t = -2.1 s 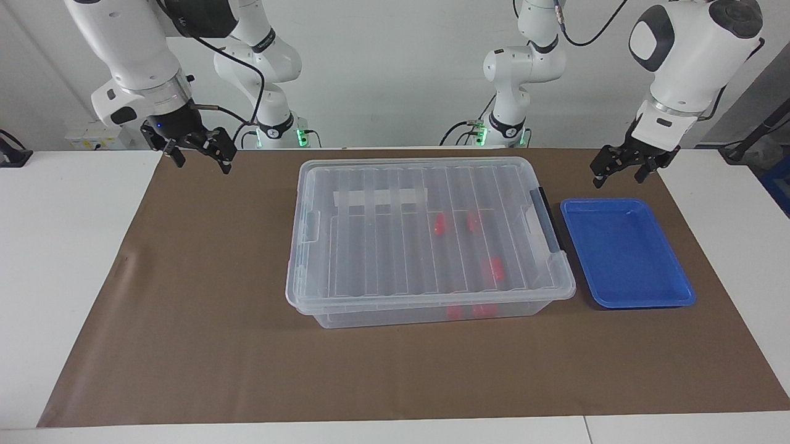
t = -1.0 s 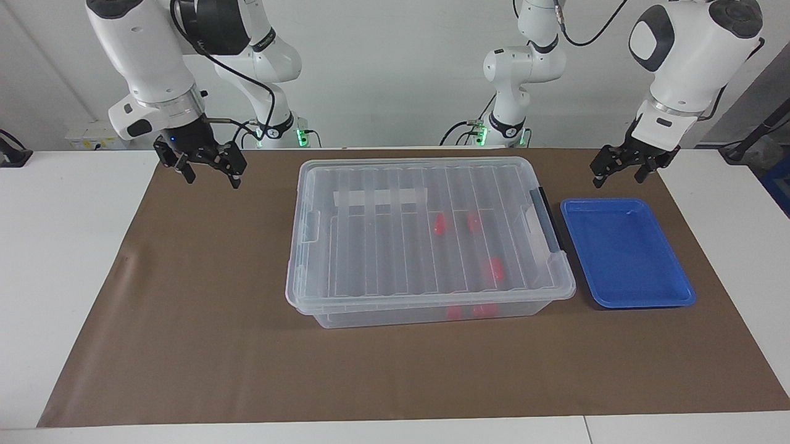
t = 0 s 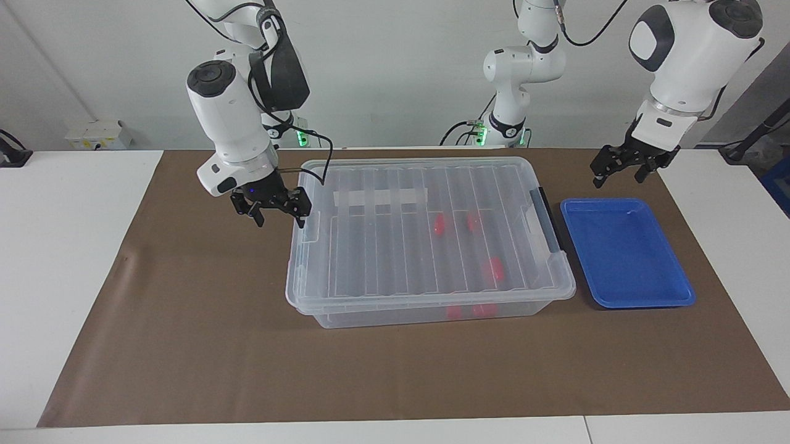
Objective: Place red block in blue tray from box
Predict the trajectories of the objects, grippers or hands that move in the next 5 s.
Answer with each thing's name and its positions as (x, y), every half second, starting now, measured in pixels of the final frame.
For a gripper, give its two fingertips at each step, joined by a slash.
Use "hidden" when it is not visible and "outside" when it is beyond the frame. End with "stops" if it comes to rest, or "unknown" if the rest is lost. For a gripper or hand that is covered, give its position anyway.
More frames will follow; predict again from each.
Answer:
clear plastic lid: (425, 229) (425, 229) (422, 229) (411, 229) (388, 230) (359, 231) (340, 231) (328, 232) (322, 232) stops
robot's left gripper: (600, 184)/(639, 179) (600, 184)/(639, 179) (600, 184)/(639, 179) (600, 184)/(639, 179) (600, 184)/(639, 179) (600, 184)/(639, 179) (587, 183)/(627, 180) (565, 188)/(604, 183) (508, 206)/(545, 201) (484, 238)/(518, 234) (482, 260)/(515, 255)
robot's right gripper: (263, 224)/(301, 225) (278, 230)/(314, 230) (273, 229)/(308, 230) (253, 228)/(288, 228) (228, 226)/(264, 225) (198, 225)/(235, 223) (183, 224)/(220, 222) (167, 223)/(204, 221) (163, 222)/(200, 221) (146, 217)/(187, 216) (179, 181)/(223, 182)

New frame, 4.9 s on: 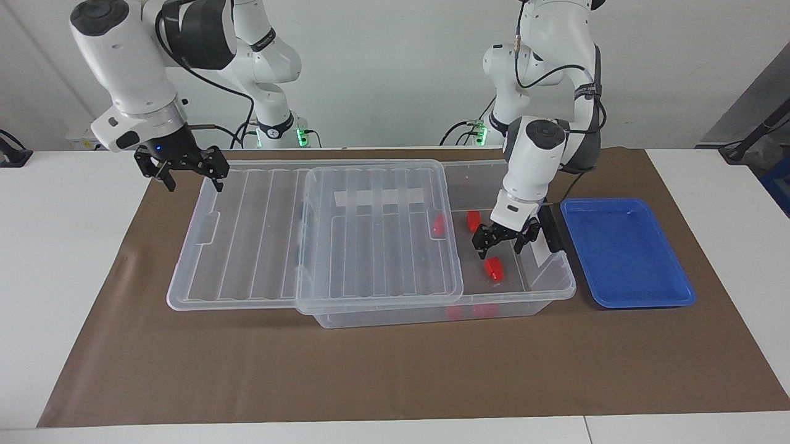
red block: (494, 269) (494, 269) (494, 269) (495, 269) (496, 269) (502, 261) (513, 233) (546, 213) (615, 206) (643, 220) (631, 237)
robot's left gripper: (483, 257)/(516, 252) (482, 267)/(514, 262) (480, 271)/(511, 267) (482, 273)/(507, 269) (488, 273)/(499, 272) (494, 263)/(506, 261) (505, 234)/(517, 231) (535, 211)/(548, 209) (603, 204)/(618, 203) (636, 219)/(651, 220) (622, 239)/(636, 240)
robot's right gripper: (174, 188)/(218, 189) (185, 160)/(231, 162) (187, 156)/(232, 159) (185, 158)/(230, 161) (185, 160)/(230, 162) (185, 161)/(230, 163) (170, 169)/(213, 173) (168, 195)/(179, 196) (160, 215)/(160, 215) (177, 228)/(177, 228) (188, 227)/(189, 227)

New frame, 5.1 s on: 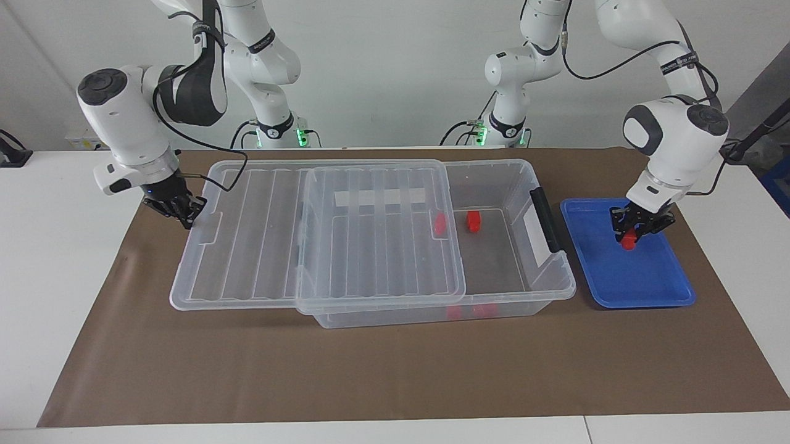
clear plastic lid: (322, 232) (344, 231) (371, 231) (390, 229) (403, 229) (416, 229) (422, 229) stops
red block: (630, 239) (624, 253) (615, 259) stops
robot's left gripper: (621, 240)/(635, 241) (617, 255)/(630, 256) (608, 260)/(620, 262) (607, 261)/(619, 262) (607, 262)/(619, 263) (607, 262)/(619, 263) (600, 263)/(619, 263) (591, 261)/(624, 263) (598, 256)/(632, 259) (605, 230)/(644, 235) (603, 185)/(645, 187)
robot's right gripper: (190, 226)/(191, 226) (213, 223)/(214, 223) (239, 222)/(240, 222) (258, 220)/(258, 220) (272, 217)/(272, 217) (285, 214)/(286, 214) (291, 213)/(291, 213) (289, 213)/(289, 213) (255, 209)/(258, 208) (203, 192)/(238, 192) (184, 170)/(230, 171)

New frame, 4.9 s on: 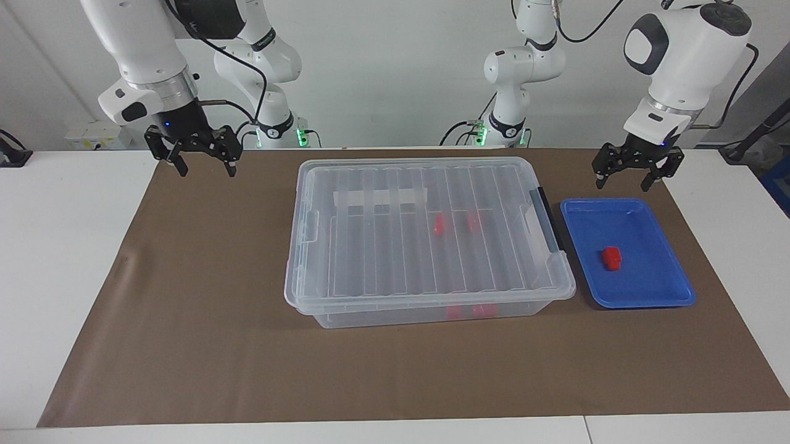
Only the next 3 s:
robot's left gripper: (602, 186)/(644, 188) (593, 187)/(634, 189) (572, 188)/(611, 187) (583, 174)/(623, 173) (587, 170)/(627, 169) (584, 162)/(624, 161) (583, 162)/(624, 161)
robot's right gripper: (187, 173)/(231, 173) (180, 165)/(225, 167) (179, 160)/(223, 164) (177, 160)/(221, 163) (176, 158)/(221, 162) (170, 156)/(214, 161) (168, 154)/(211, 159)

